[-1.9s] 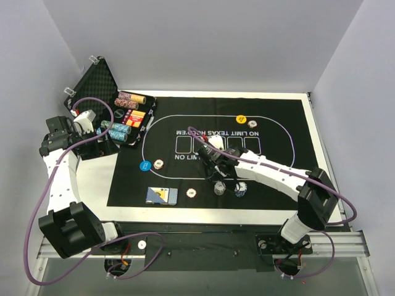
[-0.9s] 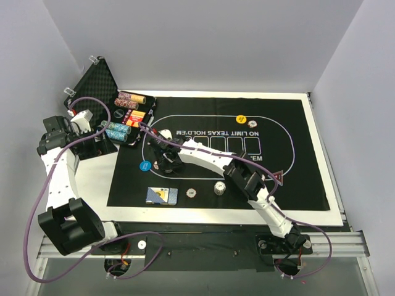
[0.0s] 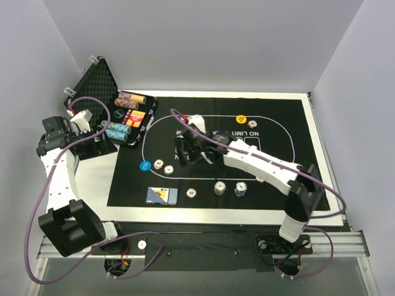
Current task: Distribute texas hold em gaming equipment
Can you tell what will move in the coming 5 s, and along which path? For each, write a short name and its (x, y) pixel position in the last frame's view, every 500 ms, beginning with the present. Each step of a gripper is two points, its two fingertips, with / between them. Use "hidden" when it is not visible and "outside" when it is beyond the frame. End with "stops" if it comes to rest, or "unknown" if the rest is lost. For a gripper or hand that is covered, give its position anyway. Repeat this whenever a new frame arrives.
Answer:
grey poker chip stack: (220, 187) (220, 187) (220, 187) (220, 187) (220, 187) (220, 187) (220, 187) (220, 187) (220, 187) (220, 187) (221, 179)
right gripper: (182, 165)/(199, 161) (199, 178)/(216, 175) (211, 185)/(227, 183) (212, 186)/(227, 184) (212, 187)/(226, 185) (213, 188)/(226, 186) (214, 189)/(226, 187) (214, 188)/(226, 187) (214, 188)/(226, 187) (214, 188)/(226, 187) (215, 180)/(227, 179)

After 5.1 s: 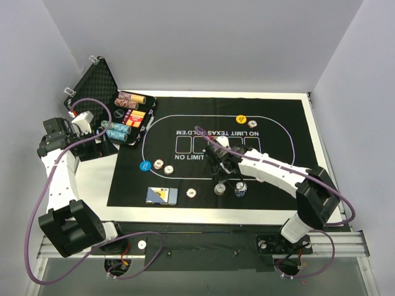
grey poker chip stack: (222, 176) (243, 132) (243, 131) (243, 131) (243, 131) (243, 131) (243, 131) (243, 131) hidden hidden (243, 131)
grey poker chip stack: (220, 189) (220, 189) (220, 189) (220, 189) (220, 189) (220, 189) (220, 189) (220, 189) (229, 177) (239, 164) (249, 173)
right gripper: (216, 177)/(228, 176) (237, 132)/(249, 133) (238, 130)/(249, 131) (235, 131)/(251, 133) (221, 155)/(238, 156) (211, 179)/(229, 178) (211, 187)/(228, 185) (213, 189)/(226, 188) (223, 177)/(236, 176) (233, 163)/(246, 163) (243, 172)/(256, 173)

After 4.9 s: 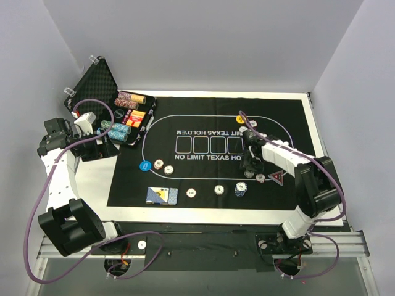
blue poker chip stack: (241, 187) (241, 187) (241, 187) (241, 187) (241, 187) (241, 187) (241, 187) (233, 179) (196, 171) (183, 170) (178, 173)
right gripper: (243, 171)/(256, 173) (242, 174)/(258, 176) (235, 171)/(252, 172) (232, 180)/(249, 181) (232, 186)/(249, 186) (234, 187)/(248, 187) (235, 187)/(248, 187) (227, 179)/(239, 179) (191, 172)/(203, 169) (177, 171)/(190, 169) (171, 173)/(185, 171)

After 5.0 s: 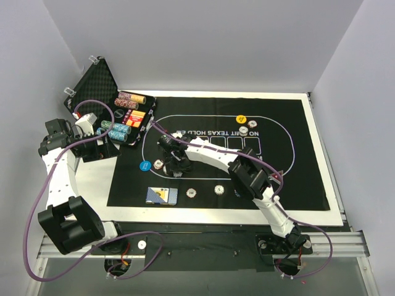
blue poker chip stack: (241, 189) (241, 189) (241, 189) (241, 189) (241, 189) (241, 189) (241, 188) (246, 168) (253, 143) (255, 137) (254, 137)
right gripper: (171, 173)/(185, 171) (185, 169)/(201, 165) (214, 173)/(230, 171) (230, 186)/(247, 185) (231, 188)/(247, 188) (233, 189)/(247, 189) (234, 188)/(246, 188) (240, 167)/(252, 168) (247, 141)/(259, 144) (249, 135)/(261, 138) (247, 134)/(262, 138)

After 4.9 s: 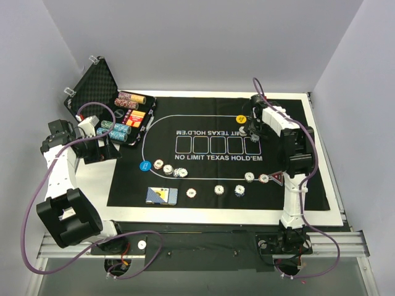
blue poker chip stack: (239, 191) (239, 191) (239, 191) (239, 191) (239, 191) (242, 189) (257, 188) stops
left gripper: (121, 157)/(117, 147) (121, 157)/(117, 147) (121, 157)/(117, 147) (121, 157)/(117, 147) (121, 157)/(117, 147) (121, 157)/(117, 147) (121, 158)/(117, 148) (122, 163)/(119, 152) (137, 184)/(148, 168) (146, 199)/(157, 178) (151, 203)/(160, 183)
right gripper: (248, 134)/(262, 137) (241, 138)/(257, 144) (231, 189)/(247, 190) (231, 190)/(246, 192) (233, 190)/(246, 192) (236, 188)/(248, 189) (251, 186)/(263, 189) (251, 186)/(267, 191) (247, 170)/(260, 178) (243, 164)/(256, 171) (241, 162)/(253, 167)

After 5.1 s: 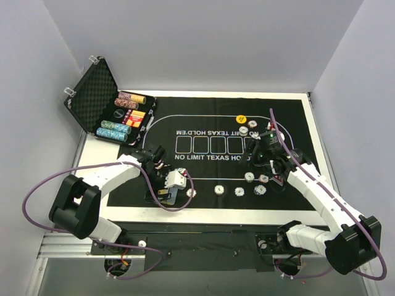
blue and yellow playing card box: (161, 195) (161, 194) (160, 195) (163, 192) (167, 184) (170, 177) (170, 173) (171, 172) (177, 170) (174, 172) (172, 173)
left gripper: (151, 202)/(160, 184) (152, 202)/(159, 184) (152, 203)/(158, 185) (156, 199)/(160, 182) (162, 192)/(164, 174) (166, 184)/(166, 167) (167, 181)/(165, 164) (168, 180)/(164, 163) (170, 177)/(167, 162) (158, 181)/(163, 164) (154, 183)/(162, 166)
right gripper: (241, 162)/(253, 167) (239, 162)/(251, 168) (237, 162)/(250, 168) (227, 163)/(240, 169) (206, 165)/(219, 172) (195, 164)/(200, 178) (187, 163)/(190, 177) (184, 164)/(186, 175) (191, 162)/(194, 171) (186, 158)/(190, 169) (182, 156)/(187, 169)

